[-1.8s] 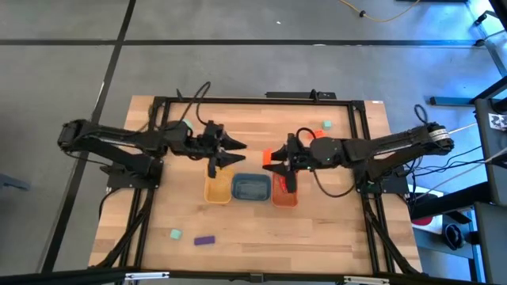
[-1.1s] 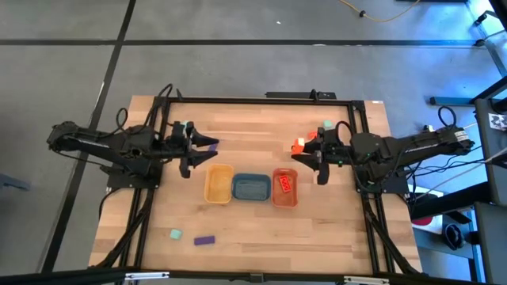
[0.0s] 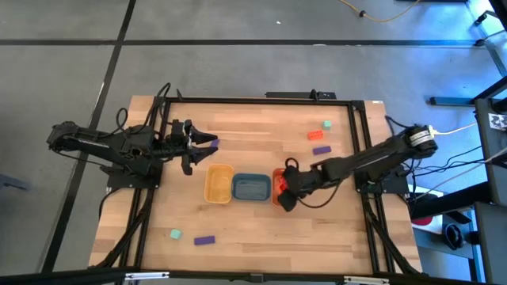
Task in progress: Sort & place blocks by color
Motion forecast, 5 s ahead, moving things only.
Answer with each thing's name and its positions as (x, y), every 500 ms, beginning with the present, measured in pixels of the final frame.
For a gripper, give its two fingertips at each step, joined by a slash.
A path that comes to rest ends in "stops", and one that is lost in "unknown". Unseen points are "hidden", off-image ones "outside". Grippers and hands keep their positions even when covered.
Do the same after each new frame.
red toy brick: (284, 187) hidden hidden hidden hidden hidden (281, 197) stops
robot's left gripper: (218, 137)/(218, 147) (218, 137)/(218, 147) (217, 135)/(218, 145) (217, 135)/(218, 145) (217, 135)/(218, 145) (217, 135)/(218, 145) (217, 136)/(218, 146) (218, 138)/(218, 148) (218, 137)/(218, 148) (217, 136)/(218, 148) (199, 117)/(207, 124)
robot's right gripper: (281, 199)/(285, 195) (281, 200)/(287, 197) (281, 199)/(287, 196) (280, 199)/(287, 196) (284, 195)/(290, 190) (289, 175)/(294, 168) (295, 170)/(299, 162) (303, 161)/(306, 154) (296, 151)/(297, 144) stops

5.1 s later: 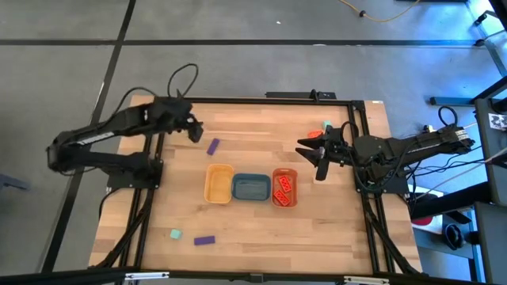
long mint green block: hidden hidden hidden (188, 128) (193, 124) (200, 120) (212, 129) (222, 143) (219, 157) hidden hidden
robot's left gripper: (192, 116)/(201, 123) (179, 119)/(191, 123) (181, 122)/(192, 126) (184, 125)/(195, 129) (187, 126)/(193, 129) (195, 117)/(200, 120) (216, 129)/(217, 134) (221, 138)/(223, 144) (216, 163)/(217, 170) (218, 176)/(218, 183) (220, 175)/(220, 181)

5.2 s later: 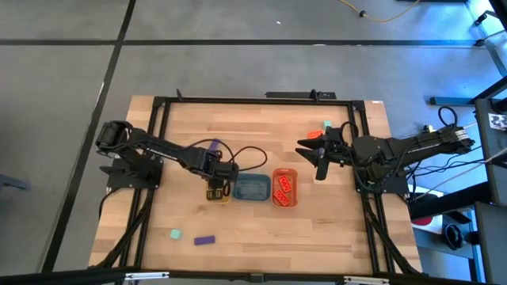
robot's left gripper: (221, 176)/(221, 182) (221, 174)/(221, 182) (220, 175)/(220, 183) (229, 143)/(231, 152) (225, 139)/(224, 148) (226, 143)/(225, 152) (226, 143)/(225, 152) (226, 143)/(225, 152) (215, 178)/(215, 185) (173, 229)/(180, 233) (170, 233)/(178, 236)

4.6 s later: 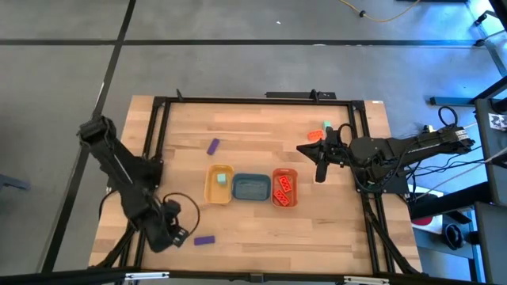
mint green block: hidden hidden hidden hidden hidden (197, 211) (226, 166) (235, 154) (225, 170) (215, 186) hidden
robot's left gripper: (168, 232)/(176, 236) (170, 233)/(178, 236) (173, 232)/(181, 236) (174, 235)/(181, 239) (175, 235)/(181, 238) (190, 222)/(194, 225) (233, 159)/(234, 165) (250, 142)/(251, 149) (245, 153)/(246, 159) (213, 187)/(214, 193) (215, 189)/(217, 195)

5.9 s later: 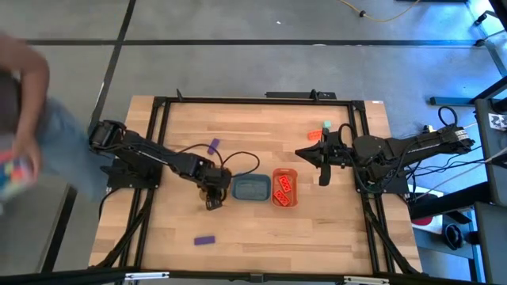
robot's left gripper: (218, 189)/(220, 197) (231, 169)/(232, 178) (235, 145)/(235, 151) (237, 153)/(237, 153) (234, 152)/(234, 152) (228, 144)/(228, 144) (223, 142)/(223, 142) stops
robot's right gripper: (296, 152)/(296, 152) (296, 152)/(296, 152) (296, 152)/(296, 152) (296, 152)/(296, 152) (296, 150)/(296, 150) (299, 133)/(299, 131) (306, 118)/(315, 115) (324, 121)/(336, 119) (323, 122)/(335, 122) (320, 126)/(331, 126) (323, 126)/(329, 126)

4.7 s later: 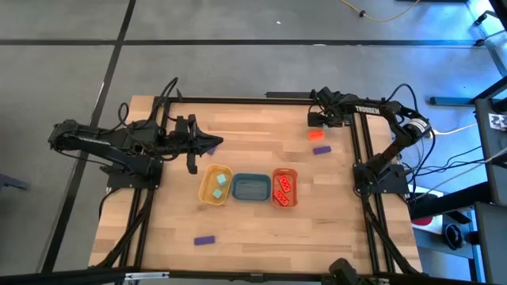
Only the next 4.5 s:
mint green block: (326, 124) (316, 119) (302, 124) (292, 143) (292, 143) (289, 144) (274, 145) (266, 144) (265, 144) (264, 147)
robot's left gripper: (223, 139)/(223, 139) (223, 137)/(223, 137) (223, 137)/(223, 137) (223, 137)/(223, 137) (223, 137)/(223, 137) (223, 137)/(224, 140) (243, 143)/(243, 155) (258, 144)/(259, 155) (258, 137)/(260, 148) (263, 140)/(264, 151)
robot's right gripper: (320, 125)/(330, 125) (321, 123)/(327, 123) (299, 125)/(301, 121) (291, 148)/(291, 142) (291, 148)/(291, 141) (291, 148)/(291, 142) (274, 149)/(274, 146) (264, 145)/(263, 143) stops

